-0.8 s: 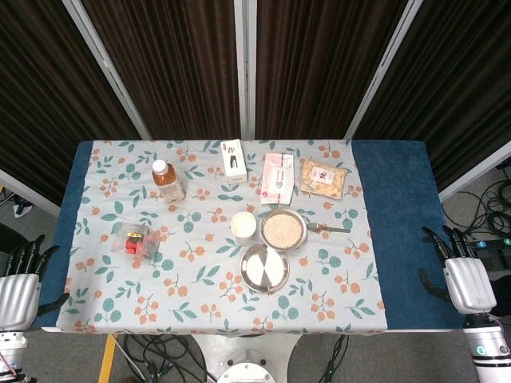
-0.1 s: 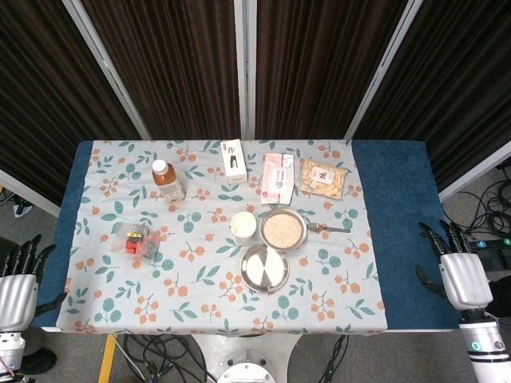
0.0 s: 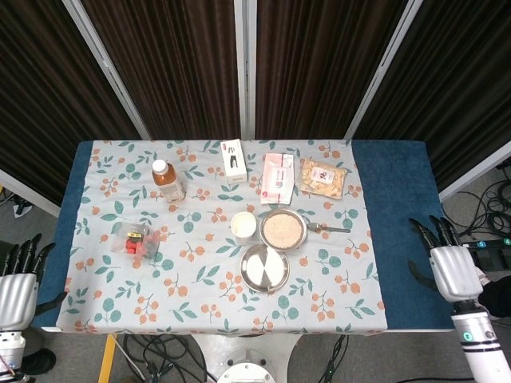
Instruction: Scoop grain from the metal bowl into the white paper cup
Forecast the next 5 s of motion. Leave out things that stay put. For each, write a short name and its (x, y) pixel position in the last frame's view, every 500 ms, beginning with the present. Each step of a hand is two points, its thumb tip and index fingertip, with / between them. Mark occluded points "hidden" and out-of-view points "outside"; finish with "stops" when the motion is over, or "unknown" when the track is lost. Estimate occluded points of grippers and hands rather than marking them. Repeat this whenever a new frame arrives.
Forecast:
metal spoon: (327, 228) (327, 228) (327, 228) (327, 228) (327, 228) (329, 225) (314, 224) (299, 225) (294, 225) (294, 223) (297, 219)
left robot hand: (66, 293)/(55, 243) (68, 294)/(57, 245) (66, 295)/(55, 246) (65, 296)/(54, 247) (64, 297)/(53, 247) (63, 296)/(51, 247) (61, 296)/(49, 247) (59, 297)/(47, 248) stops
right robot hand: (410, 261)/(410, 219) (357, 240)/(348, 212) (343, 236)/(337, 217) (334, 233)/(330, 221) (333, 232)/(330, 224) (336, 229)/(333, 221) (319, 226)/(314, 218) (300, 225)/(293, 217) (295, 225)/(286, 216) (297, 224)/(290, 215) (304, 221)/(297, 213)

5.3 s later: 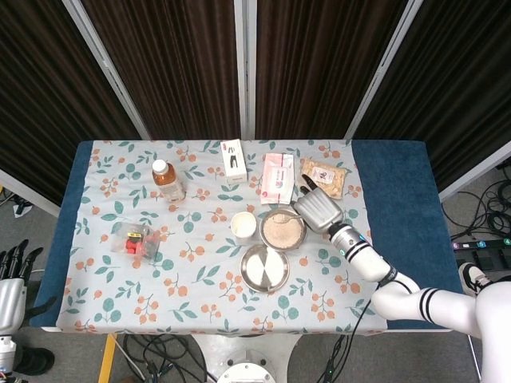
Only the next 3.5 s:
metal spoon: (295, 217) (268, 213) (257, 209) (252, 208) (253, 208) (257, 207) (263, 210) (267, 249)
left robot hand: (56, 297)/(42, 248) (54, 298)/(39, 249) (52, 299)/(37, 251) (50, 301)/(35, 253) (49, 302)/(33, 254) (49, 302)/(32, 254) (50, 299)/(34, 251) (53, 299)/(38, 250)
right robot hand: (303, 219)/(295, 211) (274, 214)/(265, 206) (263, 210)/(254, 203) (258, 208)/(253, 201) (258, 207)/(255, 199) (264, 206)/(260, 197) (271, 210)/(267, 202) (270, 246)/(261, 238)

